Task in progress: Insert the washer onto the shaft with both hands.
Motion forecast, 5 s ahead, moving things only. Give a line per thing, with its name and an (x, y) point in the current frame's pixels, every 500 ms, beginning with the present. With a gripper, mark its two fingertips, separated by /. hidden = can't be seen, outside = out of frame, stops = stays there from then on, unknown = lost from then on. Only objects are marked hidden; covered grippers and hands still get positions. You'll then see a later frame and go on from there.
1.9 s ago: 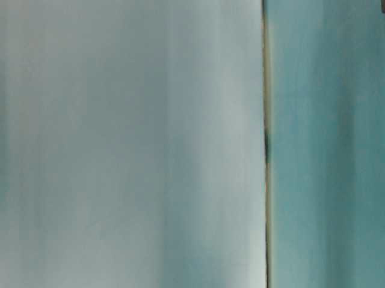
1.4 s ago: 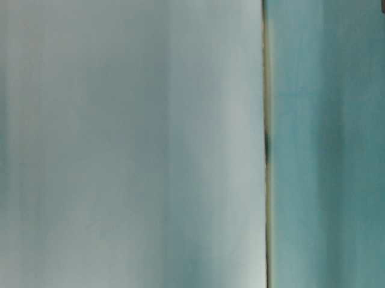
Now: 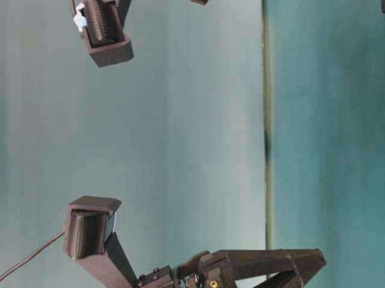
left gripper: (325, 260)/(319, 253) (356, 263)/(334, 250) (379, 265)/(340, 244) (383, 263)/(369, 243) (384, 262)/(381, 244) (384, 260)/(383, 243) (384, 257)/(384, 241) (384, 254)/(384, 239) (384, 252)/(384, 237) stops
right gripper: outside (324, 5)/(334, 0) (319, 13)/(334, 0) (342, 16)/(355, 0) (360, 14)/(373, 0) (370, 12)/(383, 0) (374, 12)/(384, 0) (378, 12)/(384, 0) stops

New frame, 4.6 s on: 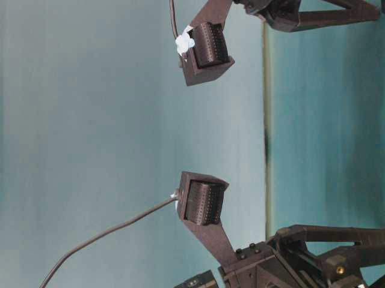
threaded metal shaft: (384, 5) (384, 5) (384, 5) hidden (384, 19) (384, 19) (384, 17) (384, 19) (362, 33) (329, 58) (304, 82)
silver ring washer: hidden hidden hidden hidden hidden hidden hidden hidden (319, 215) (291, 197) (253, 170)
left gripper: (384, 252)/(384, 237) (384, 250)/(384, 237) (384, 247)/(384, 238) (384, 245)/(384, 239) (384, 245)/(384, 239) (384, 245)/(384, 239) (384, 241)/(384, 235) (384, 235)/(384, 230) (351, 223)/(346, 218) (298, 197)/(291, 193) (257, 168)/(253, 166)
right gripper: (380, 13)/(384, 0) (380, 13)/(384, 0) (383, 9)/(384, 0) (384, 8)/(384, 0) (384, 11)/(384, 2) (384, 10)/(384, 3) (384, 7)/(384, 2) (384, 7)/(384, 4) (370, 19)/(373, 18) (344, 43)/(348, 44) (320, 68)/(324, 70)

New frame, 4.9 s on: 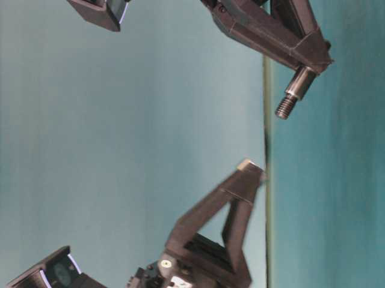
threaded metal shaft: (304, 80) (301, 93) (300, 106) (294, 114) (290, 121) (292, 123) (295, 124) (299, 121) (303, 119) (307, 116) (310, 112)
silver ring washer: (252, 171) (256, 165) (260, 160) (264, 154) (270, 146) (283, 135) (293, 127) (299, 123) (305, 119) (308, 115) (311, 110)
left gripper: (257, 169)/(252, 167) (260, 162)/(256, 162) (265, 156)/(260, 157) (268, 149)/(264, 150) (274, 141)/(270, 142) (288, 128)/(283, 130) (298, 119)/(293, 121) (304, 115)/(299, 117) (309, 111)/(304, 113) (308, 130)/(300, 132) (305, 154)/(293, 155)
right gripper: (321, 65)/(325, 68) (317, 79)/(322, 82) (316, 92)/(321, 95) (310, 101)/(315, 104) (306, 109)/(310, 112) (308, 112)/(313, 115) (311, 112)/(316, 115) (315, 109)/(320, 112) (319, 107)/(324, 110) (323, 103)/(328, 106) (326, 98)/(331, 101)

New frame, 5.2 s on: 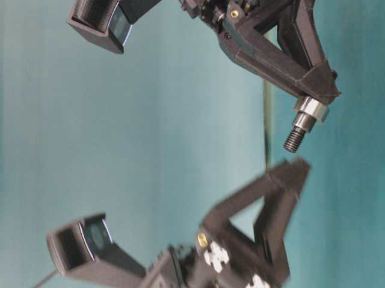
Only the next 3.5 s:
threaded metal shaft: (312, 111) (313, 110) (316, 108) (316, 108) (316, 108) (317, 107) (320, 106) (321, 105)
silver ring washer: (312, 109) (313, 108) (316, 106) (316, 106) (316, 106) (317, 105) (319, 103) (320, 103)
left gripper: (304, 163)/(291, 164) (318, 209)/(297, 200) (323, 212)/(301, 203) (323, 212)/(301, 203) (323, 212)/(301, 203) (323, 212)/(301, 203) (324, 213)/(302, 204) (325, 215)/(303, 205)
right gripper: (327, 97)/(332, 100) (329, 95)/(334, 98) (331, 93)/(336, 96) (331, 93)/(336, 96) (331, 93)/(336, 96) (332, 92)/(337, 95) (335, 91)/(339, 94) (336, 90)/(340, 93)

